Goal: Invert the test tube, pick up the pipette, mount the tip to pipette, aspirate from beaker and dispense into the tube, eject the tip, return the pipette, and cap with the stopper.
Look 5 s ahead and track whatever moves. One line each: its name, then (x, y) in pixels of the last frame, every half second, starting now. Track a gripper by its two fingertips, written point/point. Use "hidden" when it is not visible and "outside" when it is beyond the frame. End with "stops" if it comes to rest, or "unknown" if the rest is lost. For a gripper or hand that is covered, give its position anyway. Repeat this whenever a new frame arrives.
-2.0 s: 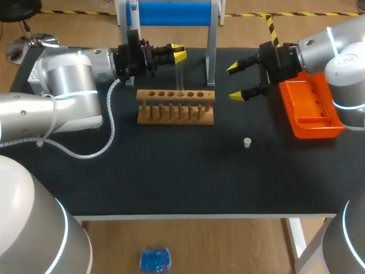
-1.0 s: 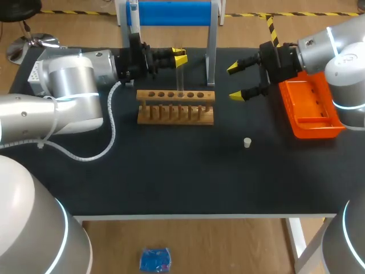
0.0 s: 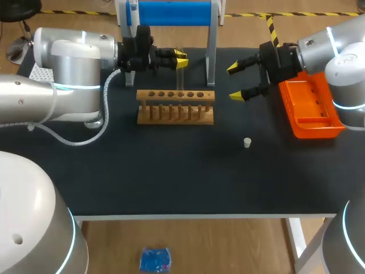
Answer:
clear glass test tube: (180, 75) (180, 76) (180, 78) (179, 80) (179, 81) (179, 83) (180, 85) (181, 87) stops
robot's left gripper: (187, 57)/(188, 61) (187, 59)/(188, 63) (186, 62)/(187, 66) (185, 65)/(186, 68) (185, 66)/(186, 70) (185, 68)/(187, 71) (186, 70)/(187, 74) (187, 73)/(188, 77) (186, 69)/(189, 82) (182, 65)/(188, 82) (163, 55)/(172, 72)

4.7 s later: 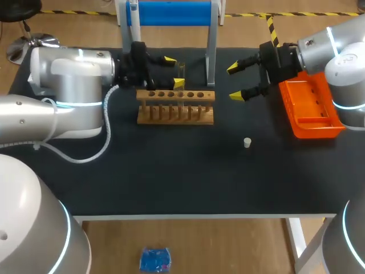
robot's left gripper: (176, 63)/(184, 79) (152, 53)/(161, 69) (121, 52)/(132, 68) (118, 52)/(129, 68) (85, 52)/(99, 67) (39, 57)/(58, 68) (28, 57)/(51, 65) (28, 60)/(54, 65) (32, 62)/(57, 66) (41, 62)/(62, 64) (48, 62)/(60, 63)

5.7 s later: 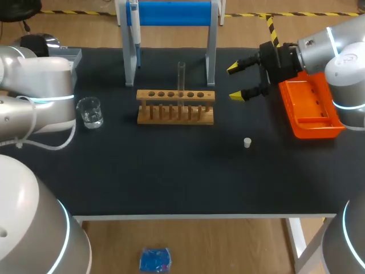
robot's left gripper: (50, 64)/(61, 64) (50, 64)/(61, 64) (51, 64)/(61, 64) (52, 64)/(60, 64) (52, 65)/(60, 65) (52, 65)/(59, 65) (53, 66)/(58, 66) (55, 65)/(57, 65) (55, 61)/(57, 61) (53, 52)/(54, 53) (57, 40)/(59, 41)

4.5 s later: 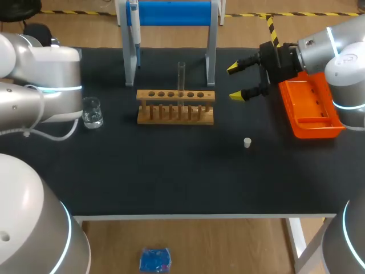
blue pipette tip: hidden hidden hidden hidden (110, 64) (133, 60) (157, 60) (168, 67) (175, 71) stops
robot's left gripper: (53, 52)/(54, 53) (57, 40)/(59, 41) (84, 40)/(86, 41) (124, 57)/(125, 59) (110, 55)/(111, 56) (134, 51)/(134, 52) (165, 48)/(165, 49) (171, 55)/(171, 56) (178, 60)/(178, 62) stops
robot's right gripper: (228, 97)/(226, 74) (228, 97)/(226, 74) (228, 97)/(226, 74) (228, 97)/(226, 74) (228, 97)/(226, 74) (228, 97)/(226, 74) (228, 97)/(226, 74) (228, 97)/(226, 74) (228, 97)/(226, 74) (227, 95)/(225, 73) (232, 105)/(227, 81)

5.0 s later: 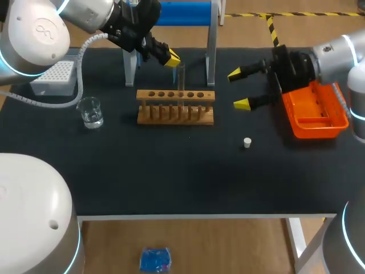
blue pipette tip: (175, 71) (175, 71) (175, 71) (175, 71) (175, 71) (185, 73) (203, 75) (221, 78) (272, 88) (293, 102) (291, 105)
robot's left gripper: (178, 61)/(179, 62) (178, 61)/(179, 62) (178, 61)/(179, 62) (178, 61)/(179, 62) (178, 61)/(179, 62) (178, 60)/(178, 61) (177, 55)/(180, 68) (176, 51)/(181, 72) stops
robot's right gripper: (232, 105)/(227, 81) (209, 103)/(204, 77) (183, 92)/(180, 69) (170, 83)/(167, 63) (166, 77)/(165, 64) (166, 72)/(166, 70) (171, 73)/(170, 72) (212, 82)/(212, 81) (262, 92)/(262, 91) (283, 105)/(283, 104) (280, 111)/(280, 110)

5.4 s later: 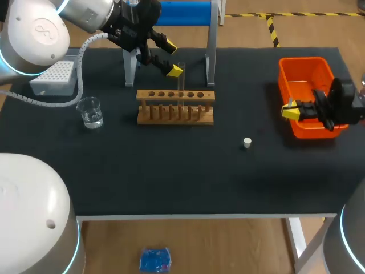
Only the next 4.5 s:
robot's left gripper: (176, 51)/(181, 72) (174, 51)/(180, 70) (124, 36)/(138, 49) (102, 30)/(121, 38) (113, 24)/(139, 30) (118, 24)/(145, 26) (122, 26)/(149, 25) (123, 21)/(151, 21) (124, 14)/(151, 15) (126, 12)/(153, 14)

